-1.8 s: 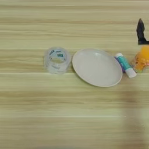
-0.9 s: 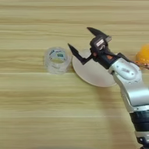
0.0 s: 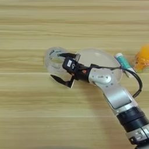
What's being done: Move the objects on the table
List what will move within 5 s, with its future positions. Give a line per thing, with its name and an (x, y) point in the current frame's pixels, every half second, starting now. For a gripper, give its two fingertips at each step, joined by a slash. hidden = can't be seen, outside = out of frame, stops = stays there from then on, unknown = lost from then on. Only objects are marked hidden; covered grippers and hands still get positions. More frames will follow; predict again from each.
clear tape roll: (57, 61) (57, 61) (58, 61) (60, 61) (61, 62) (60, 62) (60, 57) (75, 45) (101, 51) (103, 61) (102, 62)
beige oval plate: (97, 68) (97, 68) (97, 68) (98, 68) (99, 69) stops
black robot gripper: (51, 75)/(58, 55) (49, 77)/(57, 57) (50, 75)/(56, 58) (50, 72)/(55, 59) (51, 71)/(54, 61) (49, 70)/(53, 62) (49, 66)/(53, 58) (62, 51)/(68, 44) (86, 54)/(94, 49) (89, 63)/(96, 58) (88, 64)/(95, 59)

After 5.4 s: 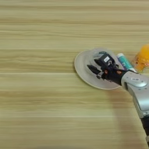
clear tape roll: (102, 62) (102, 63) (101, 64) (101, 65) (101, 65) (101, 65) (101, 65) (102, 65) (90, 58) (78, 51) (60, 54)
black robot gripper: (87, 65)/(94, 60) (87, 65)/(97, 56) (87, 64)/(100, 53) (87, 64)/(103, 50) (86, 65)/(102, 51) (85, 69)/(99, 55) (87, 69)/(98, 58) (88, 67)/(95, 61) (77, 61)/(84, 54) (65, 54)/(72, 48) (48, 61)/(53, 53)

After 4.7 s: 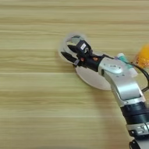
clear tape roll: (74, 48) (55, 58) (54, 64) (53, 63) (53, 65) stops
black robot gripper: (61, 52)/(67, 45) (43, 65)/(48, 57) (42, 71)/(47, 63) (41, 71)/(46, 63) (39, 76)/(45, 64) (42, 74)/(50, 56) (46, 63)/(58, 46) (73, 37)/(91, 26) (121, 22)/(132, 20) (143, 26)/(148, 29) (141, 36)/(148, 39)

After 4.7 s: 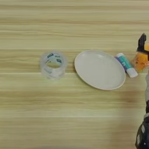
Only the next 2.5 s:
orange juice bottle: (144, 57) (144, 57) (144, 57) (144, 57) (146, 50) (136, 41)
black robot gripper: (144, 33)/(148, 36) (140, 39)/(148, 41) (137, 43)/(148, 45) (138, 44)/(148, 46) (142, 37)/(148, 39) (129, 29)/(144, 31)

